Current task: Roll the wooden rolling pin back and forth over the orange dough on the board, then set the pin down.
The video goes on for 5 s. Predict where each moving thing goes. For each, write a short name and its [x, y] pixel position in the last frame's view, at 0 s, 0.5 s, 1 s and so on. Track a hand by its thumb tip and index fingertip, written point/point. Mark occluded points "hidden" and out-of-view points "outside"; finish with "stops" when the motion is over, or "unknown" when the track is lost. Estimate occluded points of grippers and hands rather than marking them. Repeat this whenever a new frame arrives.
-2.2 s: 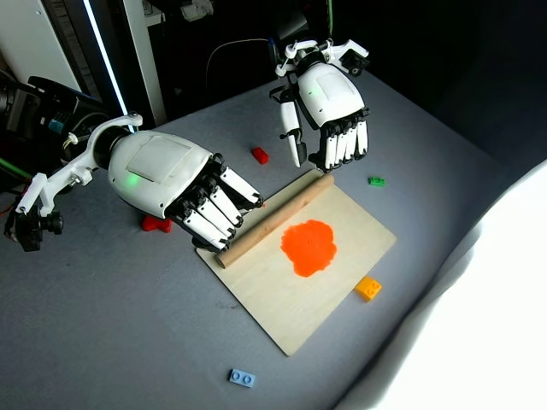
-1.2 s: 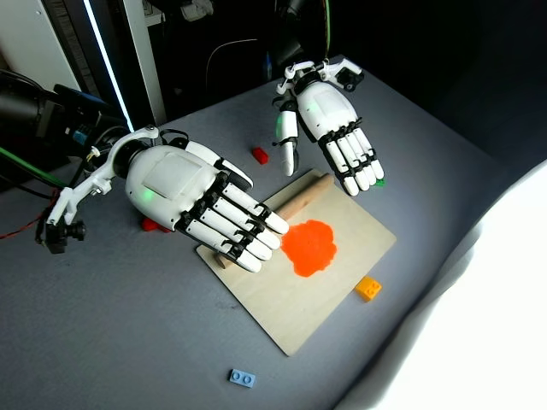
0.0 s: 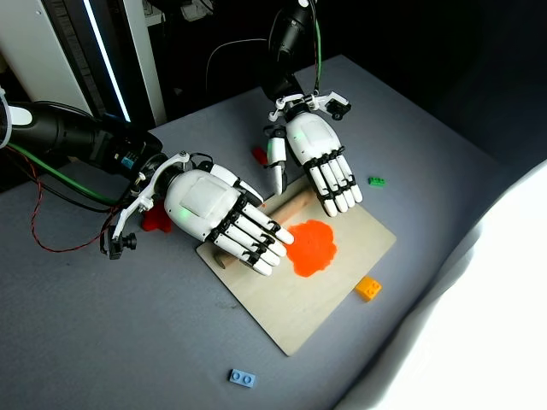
wooden rolling pin: [275, 220] [275, 220] [275, 221] [278, 225] [282, 230] [284, 233] [288, 239] [292, 245] [296, 251] [301, 257] [305, 263]
left robot hand: [262, 203]/[292, 241] [265, 202]/[296, 239] [270, 211]/[299, 249] [273, 216]/[302, 254] [275, 220]/[305, 258] [278, 223]/[309, 262] [282, 229]/[312, 269] [288, 235]/[318, 276] [293, 241]/[325, 283] [299, 246]/[331, 289] [304, 252]/[336, 297]
right robot hand: [279, 194]/[333, 216] [281, 197]/[334, 219] [283, 202]/[336, 222] [287, 206]/[341, 227] [293, 211]/[347, 232] [297, 215]/[352, 236] [300, 219]/[354, 241] [303, 224]/[357, 247] [307, 229]/[362, 252] [310, 234]/[367, 257] [314, 238]/[372, 262]

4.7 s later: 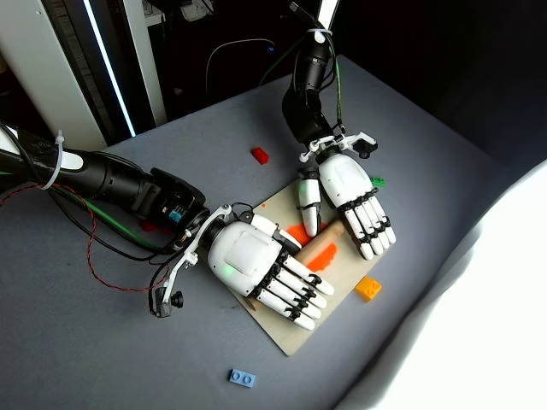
wooden rolling pin: [303, 260] [307, 266] [313, 272] [316, 275] [317, 275] [317, 276] [316, 275] [313, 274] [310, 271] [306, 268] [303, 264]
left robot hand: [301, 249]/[333, 292] [306, 254]/[338, 300] [310, 261]/[342, 308] [313, 266]/[343, 313] [314, 266]/[343, 313] [314, 266]/[342, 312] [315, 266]/[343, 312] [310, 260]/[339, 306] [304, 254]/[334, 300] [297, 249]/[327, 292] [291, 242]/[319, 286]
right robot hand: [312, 236]/[369, 259] [316, 240]/[374, 264] [321, 244]/[380, 267] [327, 246]/[385, 269] [328, 247]/[385, 271] [330, 249]/[384, 273] [330, 248]/[381, 273] [327, 245]/[378, 270] [323, 239]/[373, 266] [319, 234]/[368, 260] [315, 227]/[364, 254]

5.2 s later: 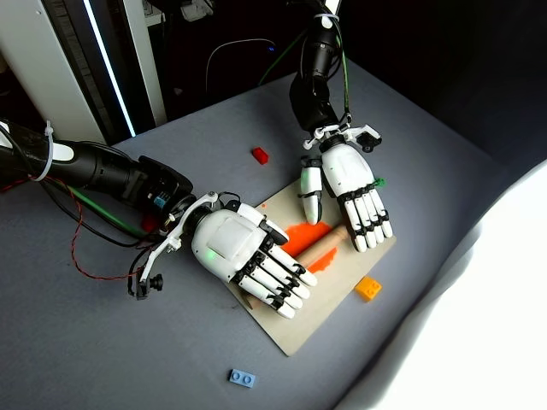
wooden rolling pin: [302, 262] [298, 258] [293, 251] [287, 246] [282, 238] [277, 232] [275, 231] [276, 230] stops
left robot hand: [288, 240]/[316, 284] [282, 236]/[310, 278] [277, 232]/[305, 273] [273, 228]/[301, 268] [270, 223]/[297, 263] [268, 220]/[293, 259] [267, 219]/[293, 258] [271, 218]/[297, 258] [278, 216]/[305, 256] [287, 216]/[317, 259] [297, 224]/[329, 278]
right robot hand: [313, 224]/[362, 251] [309, 219]/[358, 246] [306, 212]/[354, 239] [299, 205]/[347, 233] [294, 198]/[340, 226] [288, 192]/[332, 220] [282, 189]/[324, 217] [279, 187]/[322, 217] [281, 188]/[324, 219] [289, 188]/[335, 222] [302, 181]/[350, 220]

